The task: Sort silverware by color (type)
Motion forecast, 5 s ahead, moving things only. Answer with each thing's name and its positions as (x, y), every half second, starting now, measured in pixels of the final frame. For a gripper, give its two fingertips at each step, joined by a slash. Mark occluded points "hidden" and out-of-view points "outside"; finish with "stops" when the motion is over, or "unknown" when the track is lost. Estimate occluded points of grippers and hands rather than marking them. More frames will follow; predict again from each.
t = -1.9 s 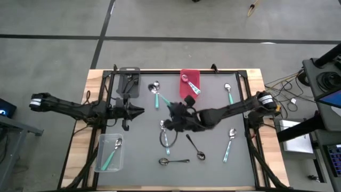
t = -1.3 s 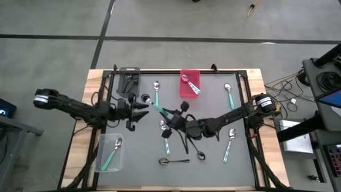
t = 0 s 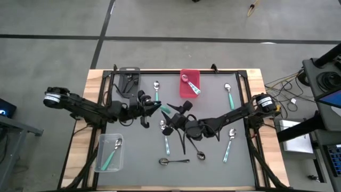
teal-handled spoon: (158, 105) (151, 109) (155, 119) (160, 127) (161, 127) (164, 124) (169, 111) (171, 104) (171, 103) (172, 103) (167, 105)
robot's left gripper: (161, 103)/(161, 104) (156, 106)/(156, 107) (158, 124)/(158, 124) (165, 130)/(165, 130) (165, 129)/(164, 131) (165, 124)/(165, 127) (160, 109)/(161, 116) (160, 104)/(163, 110) (166, 103)/(170, 108) (168, 100)/(173, 104) (170, 101)/(171, 102)
robot's right gripper: (162, 110)/(167, 104) (163, 116)/(167, 109) (159, 127)/(159, 118) (157, 129)/(157, 121) (157, 125)/(157, 124) (160, 120)/(160, 120) (167, 108)/(167, 107) (175, 96)/(175, 95) stops

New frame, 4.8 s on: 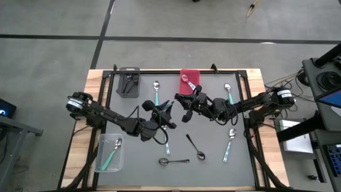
teal-handled spoon: (172, 103) (160, 108) (149, 113) (138, 118) (118, 142) (109, 151) (111, 150) (111, 151) (112, 152) stops
robot's left gripper: (169, 100)/(172, 102) (169, 100)/(170, 101) (164, 105)/(165, 106) (135, 124)/(136, 125) (112, 155)/(113, 156) (102, 157)/(104, 158) (107, 151)/(108, 152) (109, 153)/(110, 153) (110, 154)/(111, 154) stops
robot's right gripper: (175, 95)/(176, 95) (175, 96)/(176, 94) (178, 97)/(181, 91) (182, 96)/(185, 90) stops

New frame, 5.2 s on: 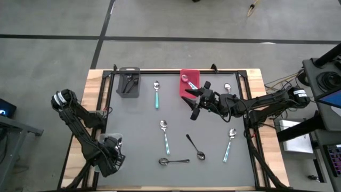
robot's left gripper: (110, 155)/(113, 156) (125, 150)/(127, 153) (140, 122)/(140, 124) (150, 104)/(151, 107) (137, 98)/(138, 101) (133, 96)/(134, 99) (134, 97)/(135, 100) (135, 98)/(136, 101) stops
robot's right gripper: (181, 96)/(184, 90) (181, 97)/(184, 91) (181, 104)/(185, 99) (182, 124)/(185, 120) (200, 136)/(204, 132) (195, 142)/(199, 138) (193, 149)/(198, 146) (191, 148)/(195, 144) (191, 146)/(193, 144) (192, 144)/(192, 144) (194, 143)/(194, 142)

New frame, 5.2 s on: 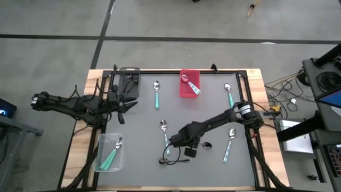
robot's right gripper: (194, 143)/(195, 140) (207, 145)/(208, 143) (208, 150)/(208, 150) (214, 141)/(214, 141) (205, 124)/(205, 124) (204, 135)/(204, 135) (202, 138)/(202, 138) (208, 140)/(208, 139) (202, 140)/(207, 136) (202, 143)/(207, 139) (203, 142)/(207, 139)

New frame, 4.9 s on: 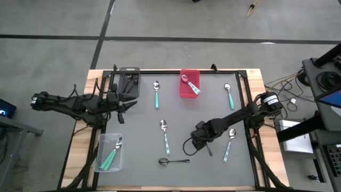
black metal spoon: (204, 142) (204, 142) (200, 140) (183, 128) (169, 116) (161, 105) (160, 100) stops
robot's left gripper: (137, 98)/(137, 101) (137, 98)/(138, 101) (137, 98)/(138, 101) (138, 99)/(139, 101) (139, 99)/(139, 102) (142, 101)/(142, 103) (149, 104)/(150, 107) (151, 102)/(152, 108) (154, 100)/(156, 107) (158, 101)/(161, 108) (161, 103)/(161, 105)
robot's right gripper: (203, 143)/(207, 139) (204, 141)/(204, 140) (201, 140)/(201, 140) (180, 129)/(180, 129) (168, 115)/(168, 115) (160, 104)/(160, 104) (159, 100)/(160, 100) (159, 99)/(159, 99) stops

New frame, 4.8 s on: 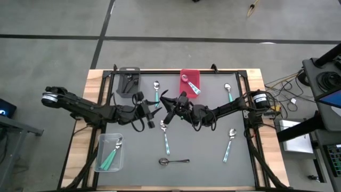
black metal spoon: (161, 98) (160, 100) (161, 108) (159, 108) (157, 111) (149, 118) (149, 118) (150, 119) (152, 122) (154, 124) (157, 126)
robot's left gripper: (160, 103)/(162, 107) (161, 104)/(161, 104) (162, 114)/(162, 114) (153, 113)/(153, 113) (150, 113)/(150, 113) (152, 114)/(152, 114) (152, 114)/(152, 114) (152, 116)/(152, 116) (156, 121)/(156, 121) (158, 122)/(158, 122) (159, 123)/(159, 123)
robot's right gripper: (161, 97)/(161, 97) (160, 98)/(160, 98) (156, 108)/(158, 105) (156, 110)/(158, 105) (157, 108)/(157, 107) (156, 111)/(157, 108) (156, 112)/(157, 109) (155, 116)/(157, 111) (154, 121)/(155, 115) stops

